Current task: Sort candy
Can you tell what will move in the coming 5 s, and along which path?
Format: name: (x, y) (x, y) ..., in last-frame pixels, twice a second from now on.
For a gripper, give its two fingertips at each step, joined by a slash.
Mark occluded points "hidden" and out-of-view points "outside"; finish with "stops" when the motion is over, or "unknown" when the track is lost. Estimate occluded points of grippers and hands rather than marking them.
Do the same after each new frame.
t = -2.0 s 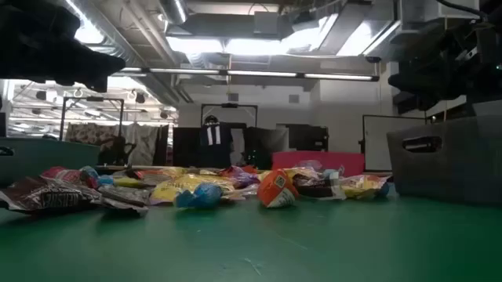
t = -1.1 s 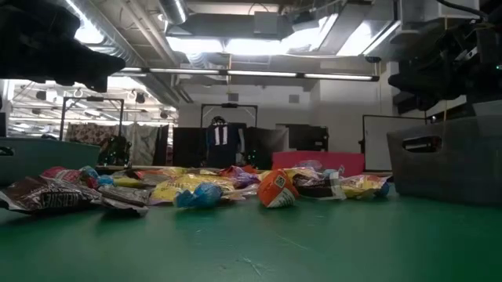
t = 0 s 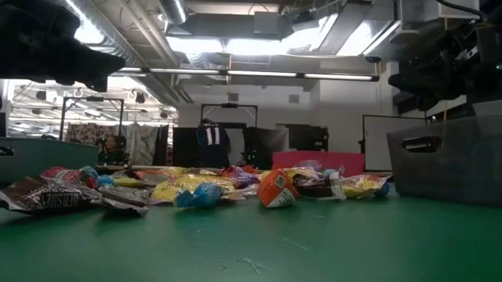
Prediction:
yellow candy packet: (172, 172) (172, 172) (172, 172) (172, 172) (173, 172) (174, 172) (176, 172) (181, 162) (176, 136) (139, 108) (87, 94)
robot's left gripper: (122, 61)/(122, 61) (133, 67)/(132, 64) (143, 49)/(139, 33) (176, 84)/(179, 75) (183, 138)/(189, 134) (175, 167)/(181, 166) (174, 174)/(177, 173) (176, 172)/(176, 172) (187, 113)/(187, 113) (135, 109)/(135, 109) (84, 91)/(84, 91)

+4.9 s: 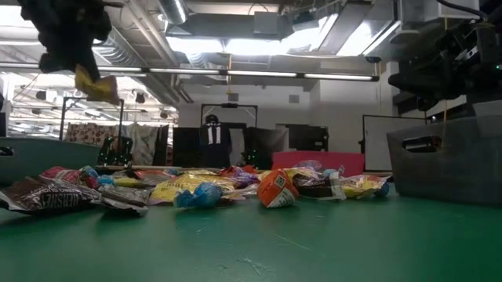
yellow candy packet: (97, 87) (44, 121) hidden hidden hidden hidden hidden hidden hidden hidden hidden
robot's left gripper: (97, 84)/(97, 84) (47, 117)/(47, 117) (52, 122)/(55, 119) (107, 106)/(112, 100) (140, 86)/(144, 79) stops
robot's right gripper: (390, 81)/(389, 82) (390, 81)/(389, 82) (390, 80)/(389, 81) (396, 33)/(390, 44) (366, 19)/(362, 36) (298, 70)/(302, 77) (264, 127)/(267, 129) (259, 154)/(261, 154) (264, 176)/(266, 175) (266, 188)/(267, 185) (266, 187)/(267, 186)

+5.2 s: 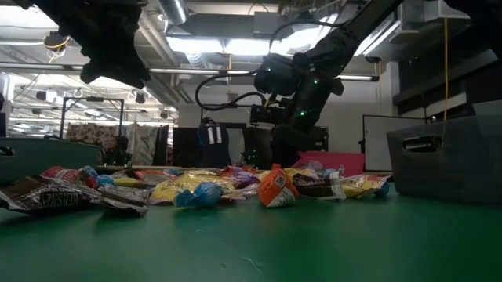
orange candy packet: (252, 172) (256, 160) (279, 136) (299, 137) hidden hidden hidden hidden hidden hidden hidden
yellow and brown candy packet: (201, 174) (201, 174) (201, 174) (201, 174) (201, 174) (201, 174) (201, 174) (201, 174) (202, 173) (202, 168) (188, 137)
robot's left gripper: (144, 87)/(149, 81) (155, 101)/(160, 95) (179, 94)/(183, 89) (180, 94)/(184, 89) (180, 93)/(183, 89) (202, 92)/(206, 88) (202, 140)/(208, 141) (193, 171)/(199, 174) (191, 180)/(195, 183) (193, 177)/(193, 177) (201, 131)/(201, 131)
robot's right gripper: (266, 186)/(266, 185) (269, 159)/(269, 159) (296, 137)/(295, 134) (317, 138)/(316, 134) (318, 141)/(315, 132) (318, 141)/(315, 132) (318, 141)/(315, 132) (318, 141)/(315, 132) (318, 141)/(315, 132) (327, 141)/(322, 132) (325, 119)/(323, 112)

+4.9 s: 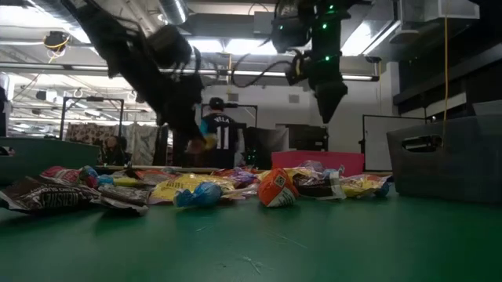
yellow and brown candy packet: (202, 144) (136, 111) hidden hidden hidden hidden hidden hidden hidden hidden hidden
orange candy packet: (229, 174) (229, 174) (229, 174) (229, 174) (229, 174) (229, 174) (230, 174) (238, 158) (255, 131) (295, 113) (304, 117)
robot's left gripper: (204, 143)/(204, 143) (138, 104)/(138, 103) (56, 119)/(56, 119) (64, 123)/(66, 120) (78, 120)/(81, 116) (81, 119)/(85, 115) (85, 119)/(89, 116) (96, 116)/(99, 112) (141, 92)/(143, 87) (150, 85)/(152, 80) (150, 85)/(152, 81)
robot's right gripper: (325, 121)/(323, 114) (295, 112)/(296, 114) (259, 91)/(260, 96) (250, 109)/(251, 112) (239, 149)/(242, 149) (245, 180)/(248, 175) (245, 183)/(247, 179) (249, 182)/(249, 181) (272, 123)/(271, 123) (312, 116)/(311, 115) (319, 121)/(318, 117)

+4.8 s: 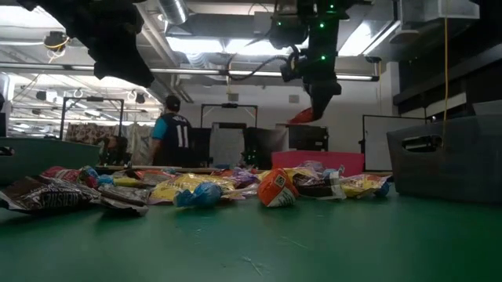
robot's right gripper: (317, 119)/(316, 118) (319, 121)/(317, 117) (283, 116)/(283, 113) (239, 85)/(243, 86) (229, 116)/(234, 116) (233, 155)/(237, 152) (235, 168)/(240, 165) (237, 170)/(243, 168) (248, 178)/(253, 175) stops

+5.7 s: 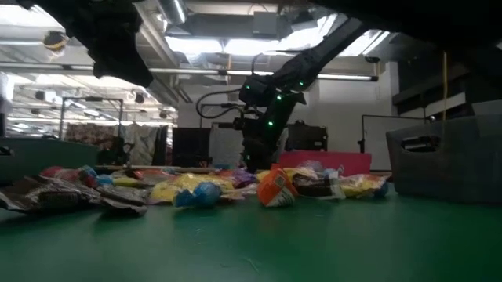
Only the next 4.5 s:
orange candy packet: hidden hidden hidden hidden (258, 161) (285, 146) (319, 127) hidden hidden hidden
pink bin: (325, 164) (328, 164) (333, 164) (339, 165) stops
robot's left gripper: (150, 86)/(153, 81) (150, 86)/(153, 81) (150, 86)/(153, 81) (150, 85)/(153, 81) (150, 85)/(153, 81) (156, 86)/(159, 82) (169, 95)/(171, 91) (181, 97)/(182, 91) (176, 112)/(175, 106) (171, 143)/(170, 137)
robot's right gripper: (249, 174)/(251, 173) (253, 176)/(254, 175) (268, 180)/(268, 178) (280, 180)/(279, 178) (274, 168)/(274, 168) (291, 128)/(291, 128) (334, 118)/(333, 118) (360, 132)/(360, 132) (350, 140)/(347, 139) (348, 142)/(343, 139)

